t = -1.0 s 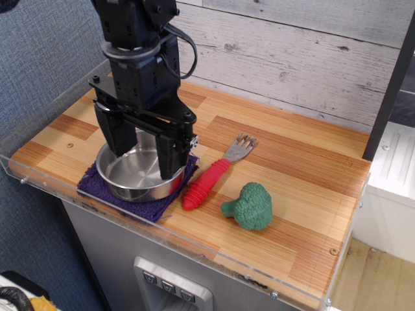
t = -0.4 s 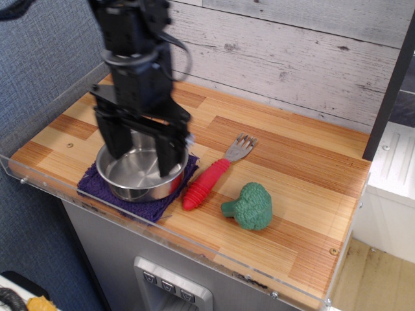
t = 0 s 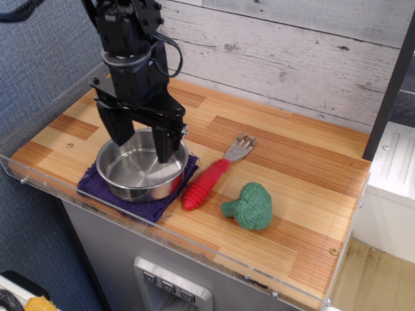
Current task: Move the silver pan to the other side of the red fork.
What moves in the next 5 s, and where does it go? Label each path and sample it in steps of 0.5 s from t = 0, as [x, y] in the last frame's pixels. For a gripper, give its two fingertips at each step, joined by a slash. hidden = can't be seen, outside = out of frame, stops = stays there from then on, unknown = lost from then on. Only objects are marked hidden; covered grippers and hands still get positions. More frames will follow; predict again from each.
silver pan: [143, 165] [143, 165] [143, 165] [140, 163] [141, 158] [145, 154] [149, 151] [182, 140] [248, 141] [281, 147] [279, 155]
purple cloth: [137, 178] [137, 178] [137, 178] [137, 178] [137, 178] [133, 176] [128, 172] stops
black robot gripper: [122, 144]/[163, 163] [142, 155]/[180, 180] [150, 163]/[187, 187] [159, 172]/[180, 185] [162, 171]/[174, 180] [164, 165]/[174, 172] [167, 157]/[178, 164] [201, 146]/[212, 153] [268, 152]/[278, 159] [303, 161]/[314, 168] [300, 172]/[314, 181]

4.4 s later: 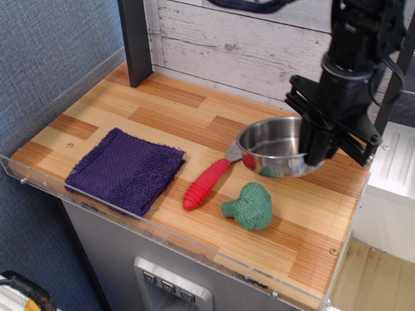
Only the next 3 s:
silver pan: [281, 146] [279, 153] [277, 161] stops
green toy broccoli: [250, 207] [249, 209] [247, 212] [247, 220] stops
black robot gripper: [303, 159]/[314, 165] [301, 170]/[314, 179] [298, 181]/[314, 192] [268, 180]/[299, 202] [180, 145]/[230, 178] [165, 130]/[214, 155] [157, 119]/[205, 138]

